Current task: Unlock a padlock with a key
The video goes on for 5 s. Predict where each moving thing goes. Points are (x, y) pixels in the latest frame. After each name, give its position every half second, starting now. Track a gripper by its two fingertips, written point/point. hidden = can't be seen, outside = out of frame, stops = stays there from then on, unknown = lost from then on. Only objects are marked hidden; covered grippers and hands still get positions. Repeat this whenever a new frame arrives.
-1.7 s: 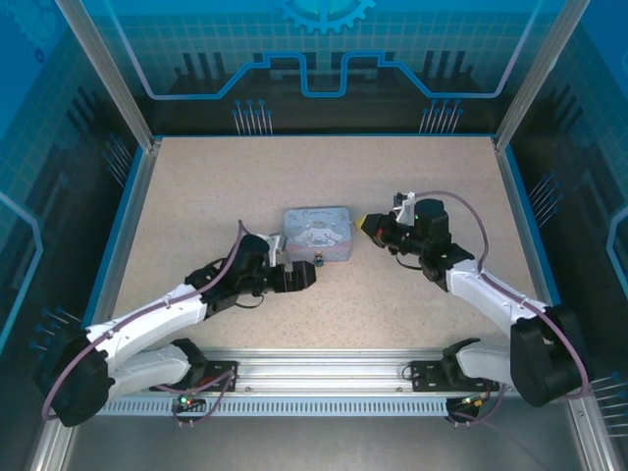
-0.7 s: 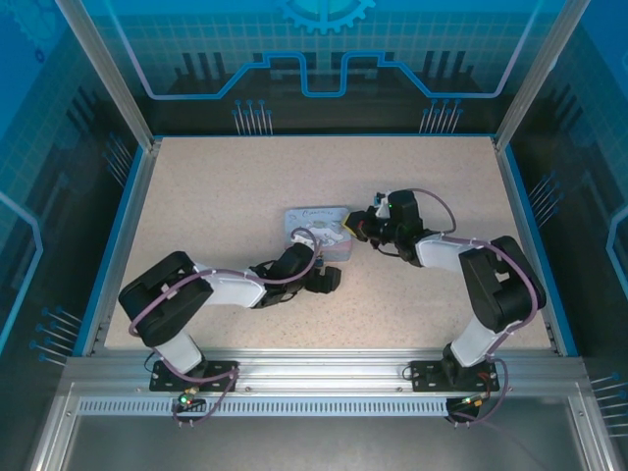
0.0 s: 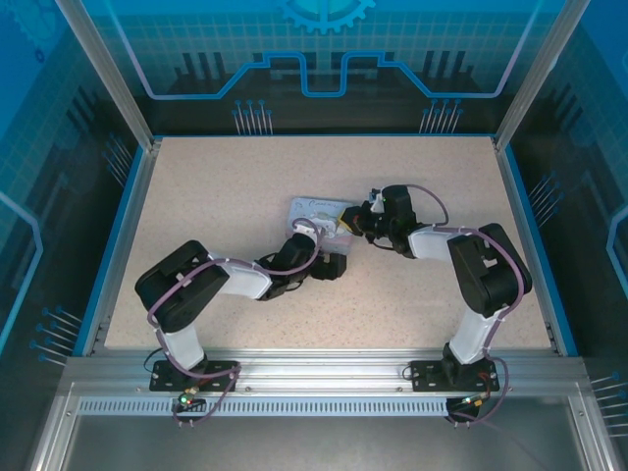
robot's left gripper: (312, 249)/(341, 254) (318, 247)/(346, 250) (320, 245)/(345, 244) (321, 247)/(343, 242) (322, 249)/(339, 244) (322, 249)/(337, 243) (322, 249)/(332, 245) (321, 249)/(329, 246) (321, 248)/(328, 246) (323, 247)/(326, 246) (323, 251)/(326, 250)

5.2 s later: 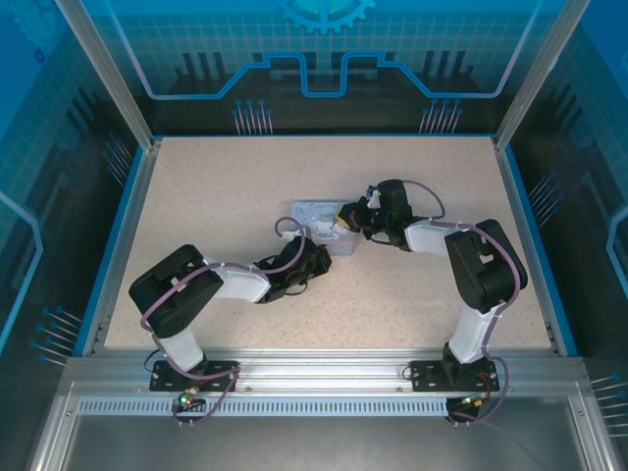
small blue padlock: hidden hidden hidden hidden (329, 247) (329, 242) (328, 236) (327, 234) (325, 232) (326, 229) (328, 228)
small metal key: (334, 217) (324, 217) (330, 224) (348, 243) (347, 247) (342, 228) (344, 222) (355, 225) (347, 243) (345, 248) (348, 253)
robot's left gripper: (323, 254)/(326, 253) (326, 255)/(328, 254) (327, 262)/(329, 261) (327, 255)/(328, 253) (328, 251)/(330, 249) (327, 243)/(328, 241) (328, 234)/(329, 232) (325, 232)/(325, 230) (321, 230)/(321, 229) (321, 228)/(322, 226) (325, 226)/(325, 225)
robot's right gripper: (338, 212)/(338, 212) (319, 220)/(319, 220) (332, 203)/(332, 204) (355, 251)/(355, 251) (354, 247)/(354, 247) (346, 224)/(346, 224) (350, 214)/(350, 215) (362, 217)/(362, 218) (353, 242)/(354, 242) (350, 243)/(350, 243) (356, 246)/(356, 246)

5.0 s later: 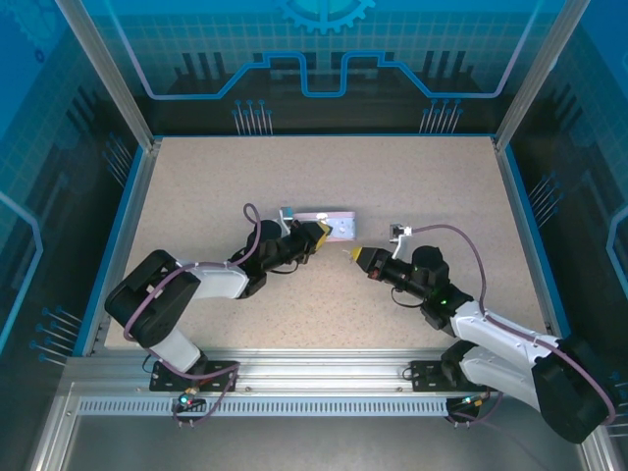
small metal key: (348, 253) (348, 256) (340, 242) (342, 236) (346, 236) (344, 237) (342, 235) (340, 234) (338, 234) (335, 229) (332, 227)
robot's right gripper: (356, 246)/(356, 246) (356, 252)/(356, 252) (348, 236)/(348, 236) (348, 231)/(348, 231) (353, 233)/(353, 233) (352, 233)/(352, 233) (349, 233)/(349, 233) (348, 230)/(348, 230) (346, 231)/(346, 231) (341, 226)/(341, 226) (336, 222)/(336, 223)

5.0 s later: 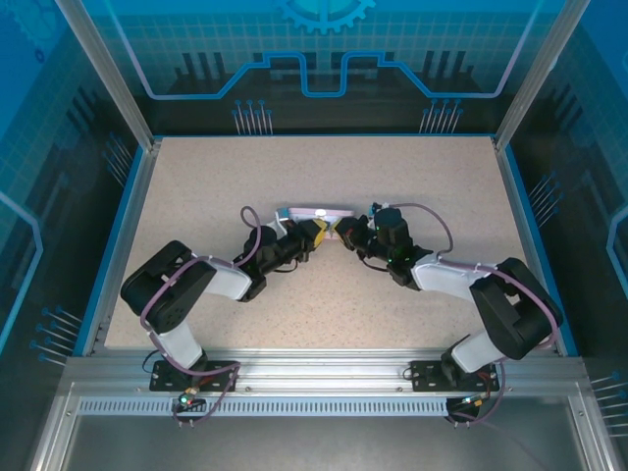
robot's right gripper: (336, 222)/(336, 222) (332, 223)/(332, 223) (327, 221)/(332, 233) (345, 221)/(359, 237) (337, 231)/(351, 227) (333, 243)/(342, 236) (331, 240)/(340, 233) (332, 242)/(338, 236) (334, 238)/(334, 238) (333, 231)/(345, 224) (332, 244)/(343, 235)

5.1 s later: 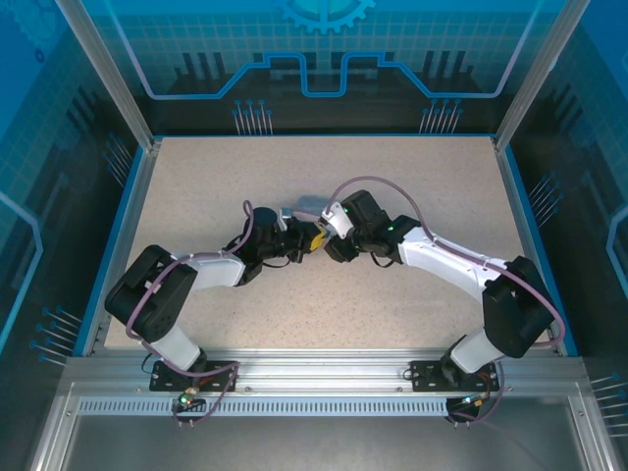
blue and pink cartoon tin box: (326, 220) (325, 221) (324, 220) (323, 219) (322, 219) (324, 220) (326, 228) (327, 233) (327, 233) (327, 233) (331, 219)
small blue padlock: (324, 231) (324, 230) (323, 229) (323, 228) (324, 230) (323, 235) (322, 251) (320, 261) (317, 264) hidden (324, 251)
small metal key: hidden hidden hidden (330, 233) (331, 235) (329, 241) (327, 258) (323, 270) (320, 274) hidden (323, 261)
robot's left gripper: (323, 229)/(324, 228) (324, 228)/(325, 226) (323, 228)/(324, 226) (324, 227)/(324, 226) (323, 229)/(324, 227) (322, 234)/(322, 232) (319, 248)/(320, 247) (323, 258)/(325, 254) (302, 261)/(316, 241) (256, 232)/(279, 215) (252, 240)/(277, 223)
robot's right gripper: (331, 243)/(342, 233) (330, 241)/(339, 231) (334, 235)/(335, 234) (327, 239)/(336, 232) (332, 245)/(345, 238) (336, 242)/(354, 243) (334, 236)/(350, 242) (327, 247)/(343, 253) (329, 255)/(346, 261) (317, 265)/(335, 270) (331, 231)/(349, 239)

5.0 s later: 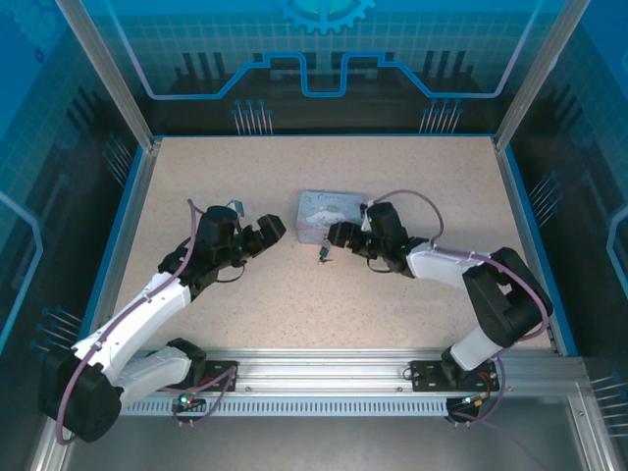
blue and pink cartoon tin box: (331, 219) (329, 211) (329, 210) (329, 210) (326, 208) stops
small blue padlock: (324, 251) (329, 243) (330, 241) (331, 239) (331, 236) hidden hidden hidden (332, 235) hidden (327, 233)
robot's left gripper: (252, 240)/(277, 223) (252, 239)/(277, 222) (258, 240)/(283, 223) (261, 239)/(285, 222) (262, 239)/(287, 222) (263, 239)/(287, 222) stops
robot's right gripper: (332, 230)/(350, 238) (341, 222)/(357, 229) (336, 246)/(345, 249) (329, 244)/(338, 246) (327, 239)/(335, 242) (335, 238)/(344, 241) (328, 232)/(340, 235) (320, 239)/(330, 240) (321, 239)/(331, 242) (321, 236)/(330, 238) (324, 234)/(326, 235)

